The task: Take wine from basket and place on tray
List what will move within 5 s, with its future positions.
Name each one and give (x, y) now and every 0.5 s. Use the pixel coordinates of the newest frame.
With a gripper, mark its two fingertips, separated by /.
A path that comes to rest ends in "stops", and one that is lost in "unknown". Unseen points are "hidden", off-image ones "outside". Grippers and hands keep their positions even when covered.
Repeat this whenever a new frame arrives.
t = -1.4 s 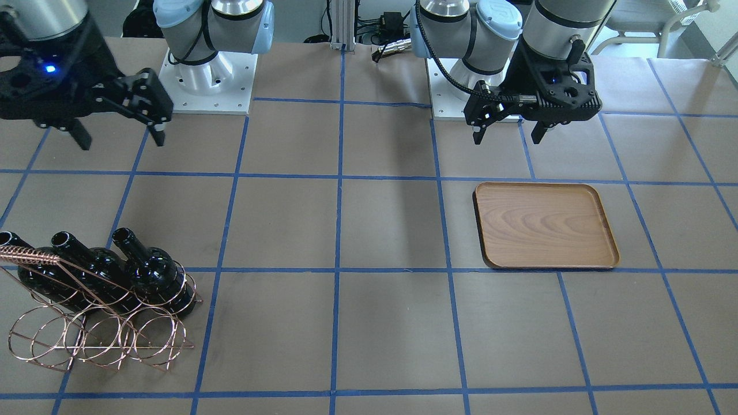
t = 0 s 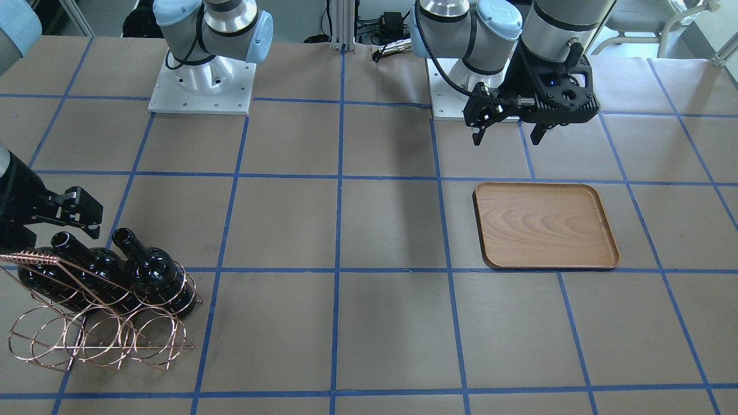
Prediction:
dark wine bottle: (100, 274) (100, 274) (100, 274) (99, 274) (97, 274) (140, 235) (194, 185) (249, 135) (330, 170) (371, 191) (382, 202)
robot's right gripper: (93, 230)/(34, 237) (96, 238)/(41, 243) (95, 239)/(46, 243) (89, 240)/(57, 243) (79, 239)/(57, 240) (48, 184)/(22, 185) (80, 72)/(53, 72) (239, 72)/(217, 71) (347, 122)/(328, 120) (389, 155)/(372, 152) (393, 165)/(377, 162)

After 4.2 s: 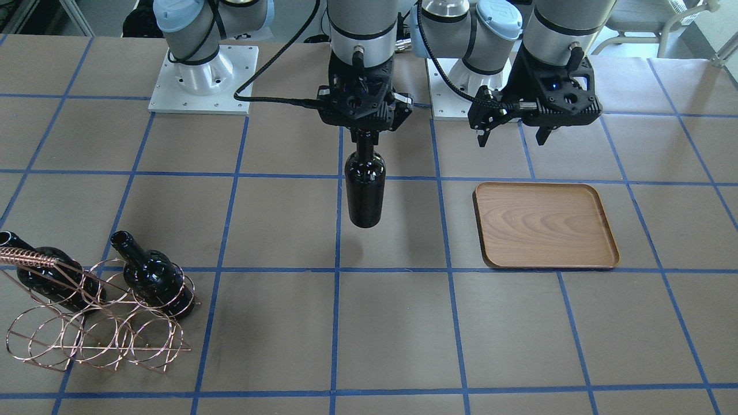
dark wine bottle: (366, 186) (376, 196) (383, 203) stops
robot's left gripper: (536, 143)/(483, 145) (543, 142)/(489, 145) (543, 140)/(490, 143) (541, 141)/(489, 145) (532, 142)/(481, 144) (489, 136)/(437, 135) (422, 137)/(371, 131) (406, 156)/(358, 150) (405, 164)/(361, 159) (403, 169)/(371, 164) (402, 171)/(373, 167)
robot's right gripper: (370, 139)/(352, 137) (394, 162)/(377, 159) (391, 166)/(375, 162) (393, 168)/(374, 164) (387, 158)/(336, 152) (269, 134)/(206, 134) (220, 124)/(152, 125) (206, 129)/(137, 131) stops

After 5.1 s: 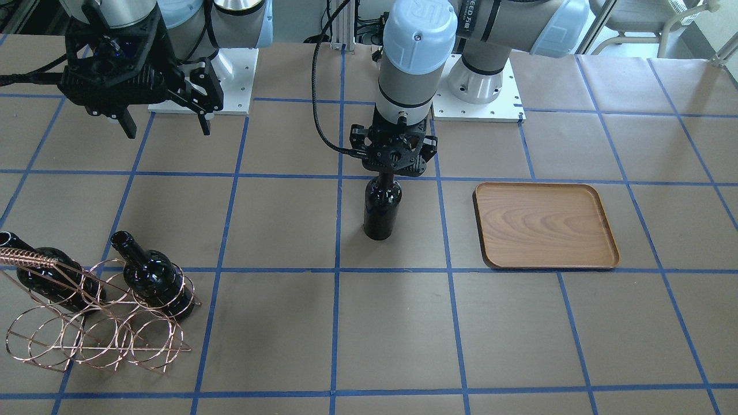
dark wine bottle: (383, 203) (380, 204) (437, 203) (502, 202) (563, 201) stops
robot's left gripper: (402, 171)/(373, 167) (394, 172)/(378, 170) (419, 168)/(402, 165) (518, 165)/(499, 162) (597, 164)/(579, 161) (596, 170)/(580, 167) (596, 177)/(580, 174) (599, 179)/(583, 176) (602, 178)/(583, 175) (621, 174)/(580, 167) (625, 167)/(575, 163)

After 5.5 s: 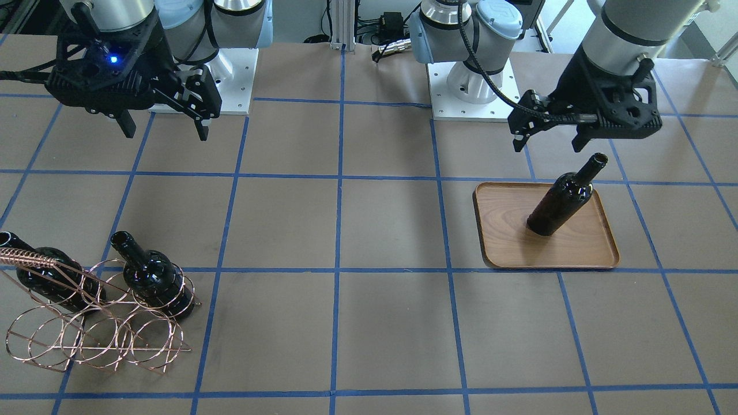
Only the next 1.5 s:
robot's left gripper: (572, 149)/(518, 149) (521, 126)/(465, 124) (512, 123)/(457, 121) (511, 123)/(456, 120)

